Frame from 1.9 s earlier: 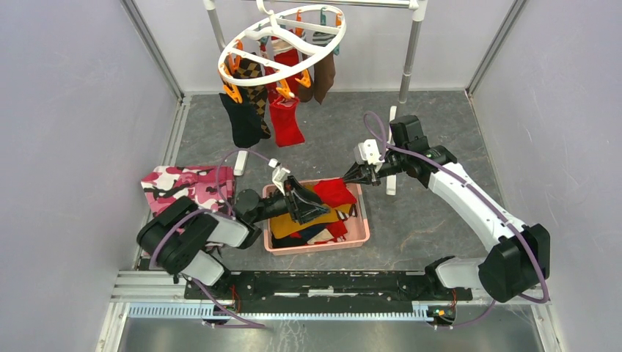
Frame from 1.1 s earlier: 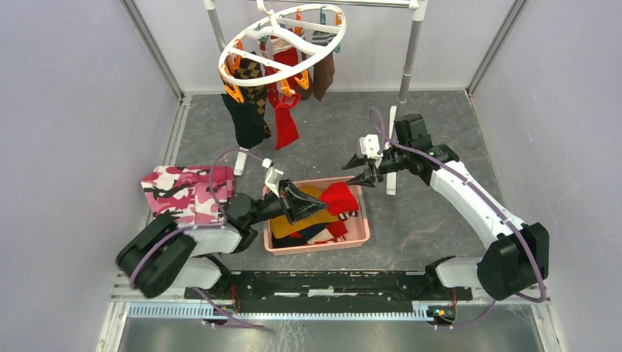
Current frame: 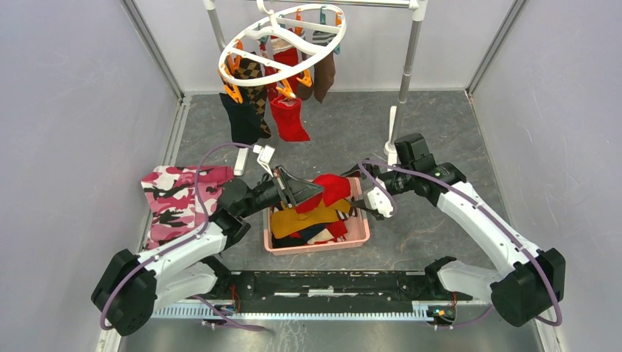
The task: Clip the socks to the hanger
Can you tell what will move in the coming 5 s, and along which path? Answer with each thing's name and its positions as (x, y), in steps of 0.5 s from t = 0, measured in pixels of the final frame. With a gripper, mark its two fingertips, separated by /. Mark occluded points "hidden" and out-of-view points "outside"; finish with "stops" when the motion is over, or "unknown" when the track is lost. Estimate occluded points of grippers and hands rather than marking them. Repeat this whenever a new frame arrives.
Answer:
robot's left gripper: (324, 187)/(324, 187) (325, 185)/(325, 185) (314, 184)/(318, 189) (299, 178)/(311, 206) (317, 173)/(324, 201) (317, 175)/(323, 203) (329, 185)/(330, 187) (323, 190)/(323, 190) (323, 188)/(323, 188) (326, 190)/(326, 190) (326, 192)/(327, 194)
robot's right gripper: (350, 203)/(341, 177) (343, 190)/(339, 173) (336, 185)/(336, 184) (335, 187)/(335, 186) (334, 189)/(334, 188) (334, 189)/(334, 188) (335, 190)/(334, 188) (342, 195)/(337, 168) (336, 199)/(329, 169) (333, 186)/(331, 166) (332, 177)/(332, 177)

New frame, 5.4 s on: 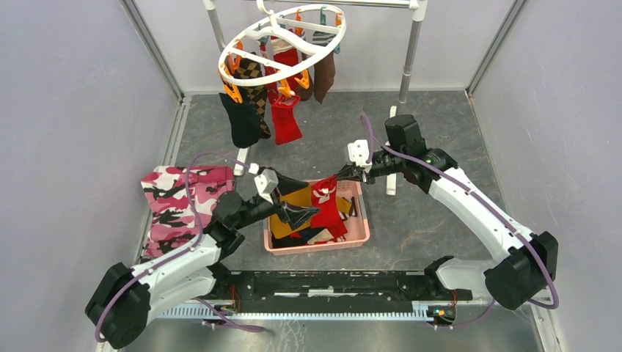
red sock with white print: (328, 207) (328, 209) (327, 209) (325, 207) (311, 188) (304, 178) stops
robot's left gripper: (309, 184)/(320, 206) (308, 176)/(320, 200) (316, 176)/(323, 192) (320, 185)/(320, 185) (306, 170)/(306, 170) (303, 166)/(303, 166) stops
robot's right gripper: (334, 177)/(334, 177) (334, 181)/(334, 181) (333, 182)/(333, 182) (334, 188)/(332, 177) (340, 162)/(338, 127) (326, 112)/(332, 81) (307, 109)/(320, 79) (303, 97)/(317, 74) (294, 95)/(307, 74) (292, 87)/(305, 68) (291, 83)/(300, 70)

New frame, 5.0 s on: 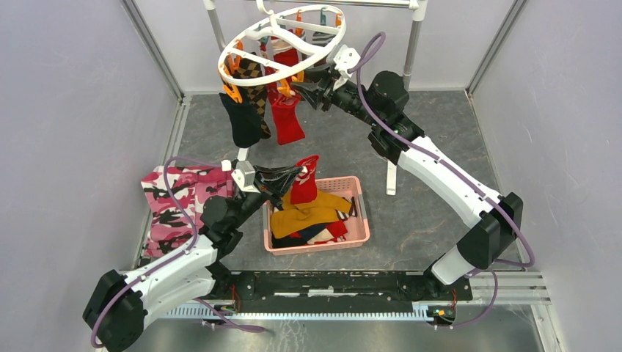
red sock with white print: (305, 180) (305, 180) (305, 180) (307, 174) (306, 158) (302, 138) (301, 128) (304, 129) stops
robot's left gripper: (301, 165)/(301, 165) (302, 165)/(302, 165) (302, 165)/(302, 165) (302, 165)/(302, 165) (307, 130)/(307, 130) (299, 109)/(299, 109) (297, 106)/(297, 106) (297, 100)/(297, 100) (300, 101)/(300, 101) stops

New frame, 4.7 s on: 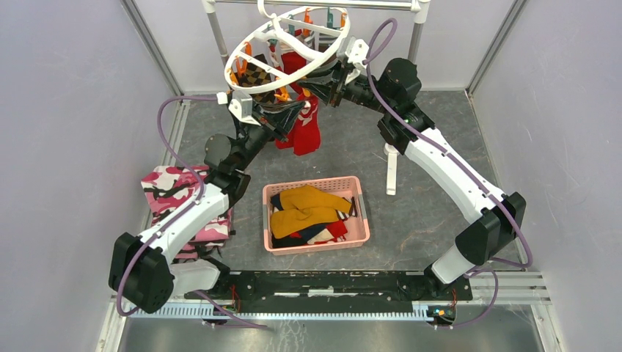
red sock with white print: (306, 126) (308, 126) (307, 126) (300, 124) (293, 124) (282, 121) (268, 119) (258, 117) (237, 112) stops
robot's left gripper: (303, 100)/(303, 100) (302, 99)/(302, 99) (299, 97)/(299, 97) (298, 96)/(298, 96) (288, 95)/(288, 95) (271, 95)/(271, 95) (256, 92)/(256, 92) (239, 89)/(239, 89) (214, 82)/(214, 82) stops
robot's right gripper: (298, 79)/(300, 76) (299, 79)/(300, 76) (297, 83)/(301, 74) (300, 97)/(308, 73) (329, 111)/(335, 83) (349, 134)/(355, 108) (353, 167)/(358, 144) (359, 178)/(364, 154) (359, 183)/(364, 159) stops

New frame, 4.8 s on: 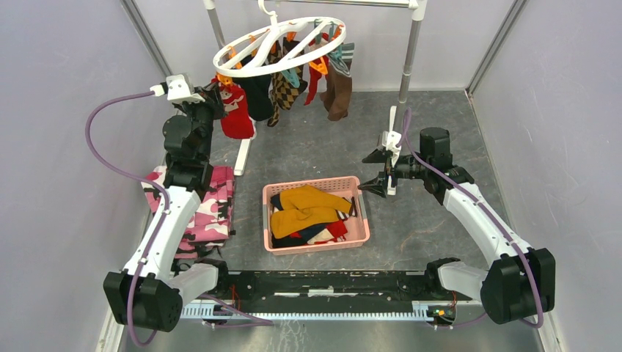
red sock with white print: (235, 111) (237, 112) (237, 119) (254, 120) stops
robot's left gripper: (214, 83)/(215, 82) (212, 82)/(218, 81) (200, 96)/(215, 94) (233, 142)/(254, 148) (263, 183)/(274, 187) (294, 197)/(306, 199) (314, 196)/(324, 203) (333, 196)/(335, 203) (333, 199)/(334, 207) (333, 202)/(333, 202) (333, 201)/(333, 201)
robot's right gripper: (358, 186)/(363, 161) (358, 186)/(362, 161) (358, 187)/(362, 162) (359, 189)/(362, 164) (358, 192)/(360, 167) (358, 193)/(359, 169) (359, 196)/(360, 171) stops

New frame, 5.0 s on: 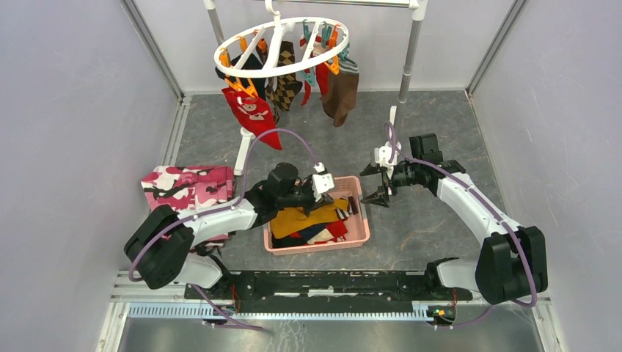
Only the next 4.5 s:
robot's left gripper: (333, 201)/(333, 201) (331, 195)/(331, 195) (328, 190)/(328, 190) (321, 190)/(321, 190) (301, 179)/(308, 192) (322, 194)/(328, 216) (330, 189)/(337, 207) (336, 194)/(336, 194) (325, 191)/(325, 191) (329, 197)/(329, 197)
robot's right gripper: (361, 200)/(360, 175) (354, 209)/(351, 183) (345, 210)/(343, 192) (343, 197)/(343, 197) (341, 207)/(341, 207) (345, 195)/(345, 195) (346, 195)/(346, 195) (345, 197)/(345, 195) (353, 194)/(352, 172) (342, 198)/(341, 178)

